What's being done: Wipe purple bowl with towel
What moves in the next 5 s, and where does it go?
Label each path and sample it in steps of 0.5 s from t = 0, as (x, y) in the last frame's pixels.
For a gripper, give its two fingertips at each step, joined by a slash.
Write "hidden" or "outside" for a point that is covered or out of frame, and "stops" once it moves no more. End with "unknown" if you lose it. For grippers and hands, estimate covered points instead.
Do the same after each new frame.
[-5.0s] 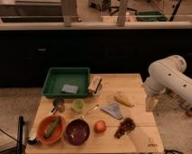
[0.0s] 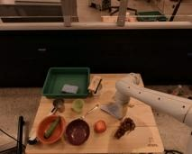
blue-grey towel: (113, 110) (113, 110) (113, 110) (113, 110) (113, 110) (113, 111) (111, 112) (111, 112) (111, 112) (111, 113) (111, 114)
robot's right gripper: (122, 116)/(112, 100) (122, 116)/(112, 100) (122, 116)/(112, 100) (122, 116)/(112, 100) (122, 116)/(112, 100) (121, 112)/(115, 103) (120, 112)/(114, 103) (121, 115)/(110, 100) (119, 116)/(107, 101) (117, 118)/(104, 104) (113, 116)/(107, 110)

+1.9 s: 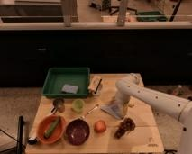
blue-grey towel: (113, 110) (113, 110) (111, 112) (111, 112) (111, 112) (111, 112) (111, 113) (111, 113) (108, 114) (105, 115) (102, 116)
robot's right gripper: (122, 116)/(112, 100) (121, 113)/(114, 102) (120, 111)/(116, 104) (121, 115)/(111, 100) (119, 116)/(108, 101) (117, 118)/(105, 103) (113, 117)/(107, 110) (111, 113)/(110, 113) (115, 111)/(115, 110) (116, 108)/(115, 107) (114, 106)/(113, 105)

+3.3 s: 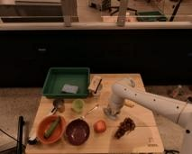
blue-grey towel: (112, 113) (109, 114) (106, 114) (104, 115) (101, 116) (98, 117) (95, 118) (92, 119) (90, 120) (87, 121) (84, 122)
robot's right gripper: (111, 114)/(109, 112) (113, 113)/(112, 112) (116, 108)/(115, 107) (115, 107)/(114, 106) (112, 106)/(111, 105) (107, 106)/(106, 105) (102, 107)/(101, 106) (97, 109)/(96, 108) (92, 113)/(91, 112) (87, 118)/(86, 117) (85, 123)/(84, 123)

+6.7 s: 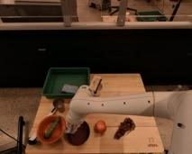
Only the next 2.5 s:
blue-grey towel: (71, 129) (71, 137) (80, 135) (77, 131) (75, 129) (77, 137)
robot's right gripper: (71, 129)/(70, 129) (70, 138)/(68, 138) (79, 136)/(77, 136) (82, 128)/(80, 128) (72, 130)/(70, 130) (75, 137)/(74, 137)

